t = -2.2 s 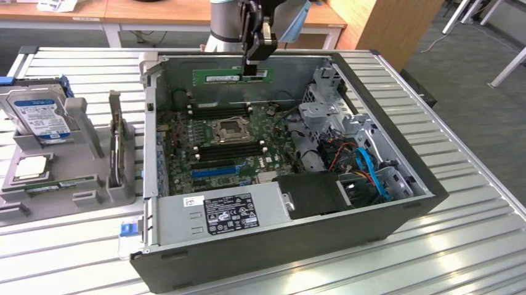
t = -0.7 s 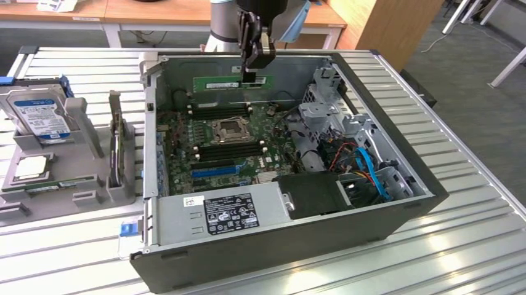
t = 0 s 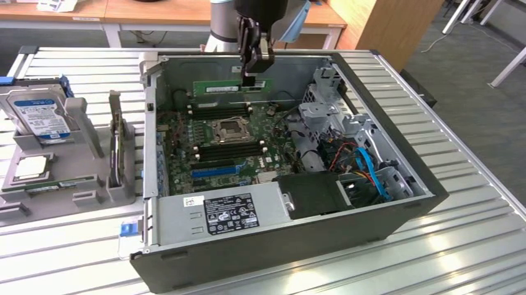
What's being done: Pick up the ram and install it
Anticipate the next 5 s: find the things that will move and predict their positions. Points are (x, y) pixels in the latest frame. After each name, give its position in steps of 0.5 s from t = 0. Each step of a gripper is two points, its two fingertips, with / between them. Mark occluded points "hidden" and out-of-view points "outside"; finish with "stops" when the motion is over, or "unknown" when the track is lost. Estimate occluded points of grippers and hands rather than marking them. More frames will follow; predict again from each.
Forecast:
green RAM stick: (233, 88) (232, 90) (232, 93) (232, 97) (231, 100) (231, 103) (231, 106) stops
black robot gripper: (249, 87)/(247, 84) (249, 89)/(247, 86) (248, 92)/(247, 89) (247, 96)/(247, 92) (247, 98)/(247, 95) (247, 102)/(246, 99) (247, 104)/(246, 101) stops

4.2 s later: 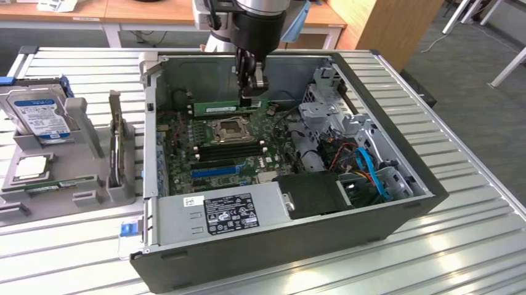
black robot gripper: (246, 107)/(245, 103) (246, 107)/(245, 104) (246, 107)/(245, 104) (246, 108)/(245, 105) (245, 109)/(245, 106) (245, 111)/(244, 108) (245, 114)/(244, 110) (245, 116)/(244, 112) stops

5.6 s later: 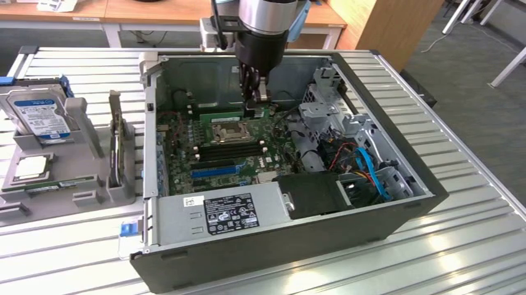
green RAM stick: (234, 118) (234, 121) (233, 124) (233, 126) (233, 129) (232, 131) (232, 134) (232, 136) stops
black robot gripper: (249, 117)/(248, 114) (249, 120)/(248, 117) (249, 122)/(248, 119) (248, 125)/(247, 121) (247, 127)/(247, 124) (247, 130)/(246, 127) (247, 133)/(246, 129) (247, 135)/(246, 132) stops

